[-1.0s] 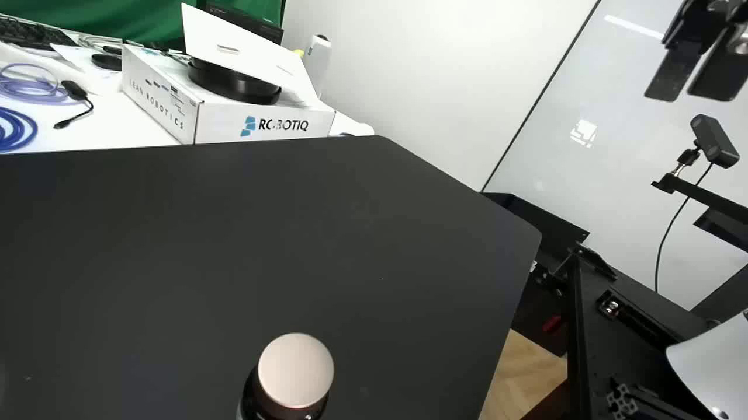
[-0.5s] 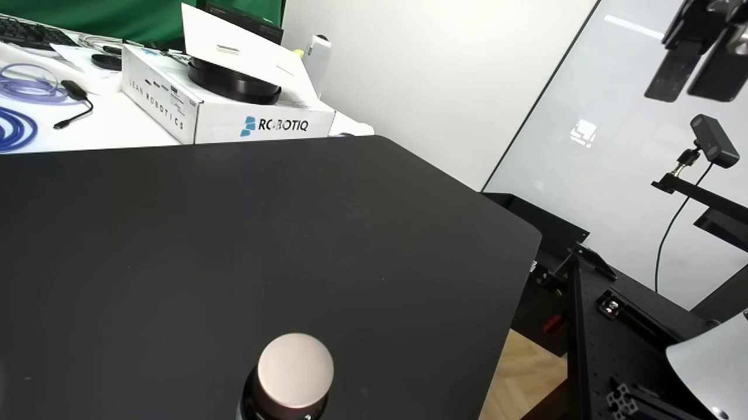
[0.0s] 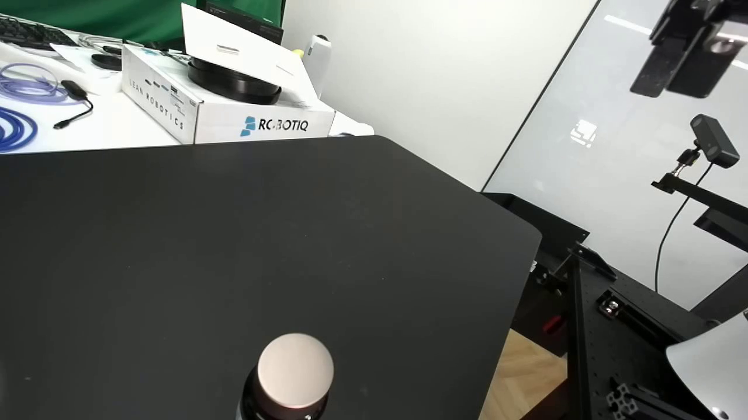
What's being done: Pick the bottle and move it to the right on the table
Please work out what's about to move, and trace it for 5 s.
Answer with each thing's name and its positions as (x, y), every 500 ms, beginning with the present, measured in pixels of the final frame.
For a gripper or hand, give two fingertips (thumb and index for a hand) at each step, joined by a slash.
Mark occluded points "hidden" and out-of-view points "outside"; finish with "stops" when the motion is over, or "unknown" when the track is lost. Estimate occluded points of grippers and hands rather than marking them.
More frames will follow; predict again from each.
green bottle with silver cap: (285, 386) (285, 386) (285, 386) (285, 386) (285, 386) (285, 386) (285, 386) (285, 386) (285, 386) (283, 384) (291, 345)
black two-finger gripper: (644, 92)/(687, 93) (547, 81)/(555, 91) (456, 106)/(458, 113) (389, 178)/(386, 202) (315, 243)/(307, 284) (300, 265)/(293, 310) (306, 337)/(304, 383) (317, 381)/(328, 419) (313, 387)/(330, 419) (298, 375)/(316, 414) (304, 320)/(317, 356)

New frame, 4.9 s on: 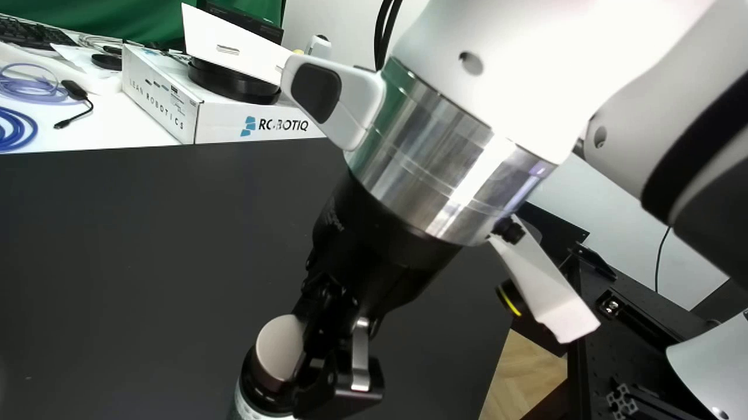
green bottle with silver cap: (275, 378) (335, 254) (446, 168) (503, 150) (498, 154) (494, 167) (486, 190) (480, 215) (480, 230) stops
black two-finger gripper: (289, 355)/(303, 396) (345, 226)/(355, 247) (453, 140)/(463, 153) (511, 127)/(517, 136) (507, 131)/(515, 142) (501, 146)/(511, 157) (491, 170)/(503, 179) (485, 195)/(498, 203) (485, 208)/(498, 218) (482, 207)/(498, 215) (493, 178)/(500, 184)
human hand: outside outside outside outside outside (744, 292)/(737, 304) (733, 297)/(728, 309) (721, 304)/(717, 314) (730, 294)/(729, 311) outside outside

